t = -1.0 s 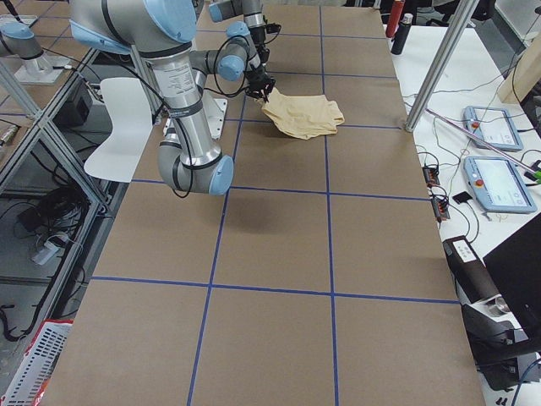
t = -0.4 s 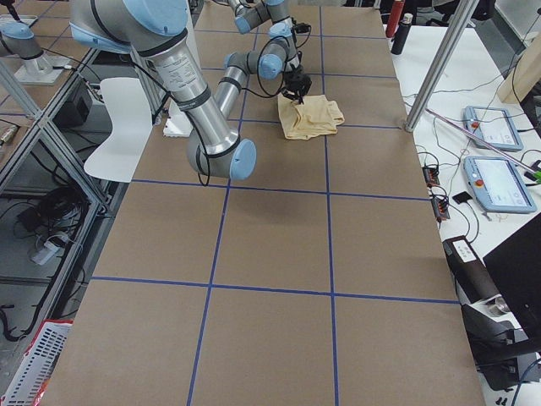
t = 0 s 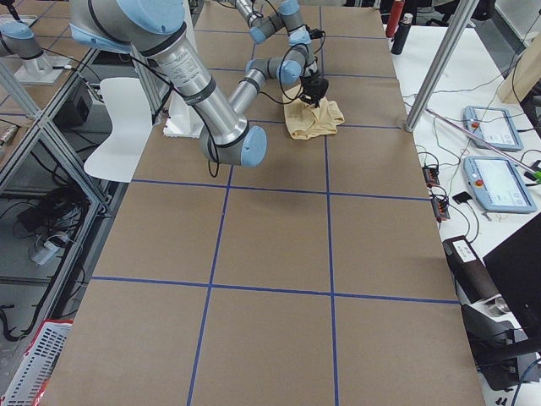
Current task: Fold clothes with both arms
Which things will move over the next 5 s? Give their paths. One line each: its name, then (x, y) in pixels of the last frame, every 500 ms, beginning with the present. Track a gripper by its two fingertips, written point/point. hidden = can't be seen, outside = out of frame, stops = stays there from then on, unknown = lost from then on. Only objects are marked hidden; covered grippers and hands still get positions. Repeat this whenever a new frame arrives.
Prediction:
pale yellow shirt: (312, 114) (318, 115) (324, 115) stops
robot's left gripper: (314, 79)/(314, 79) (327, 83)/(327, 83) (340, 86)/(342, 86) (345, 81)/(348, 82) (345, 69)/(347, 70) (344, 47)/(343, 49) (338, 23)/(334, 28) (323, 10)/(318, 16) (319, 8)/(313, 14) (318, 7)/(312, 15) (316, 4)/(312, 10)
robot's right gripper: (318, 109)/(318, 109) (334, 115)/(334, 115) (354, 119)/(350, 122) (376, 110)/(361, 121) (383, 126)/(371, 140) (388, 168)/(386, 187) (380, 225)/(385, 249) (362, 259)/(368, 288) (336, 274)/(340, 303) (331, 269)/(334, 298) (327, 267)/(330, 295)

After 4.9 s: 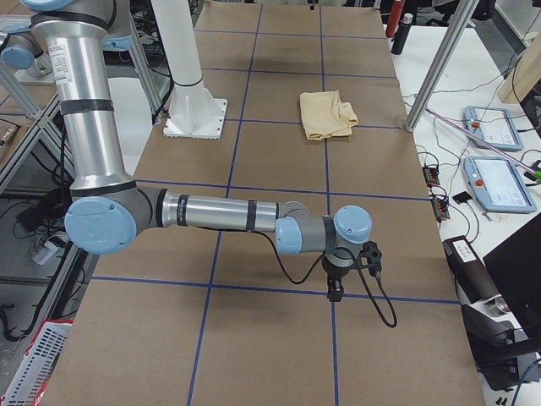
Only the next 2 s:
robot's right gripper: (327, 267)/(330, 296) (330, 256)/(333, 284) (329, 236)/(331, 263) (320, 233)/(322, 260) (315, 238)/(316, 266)

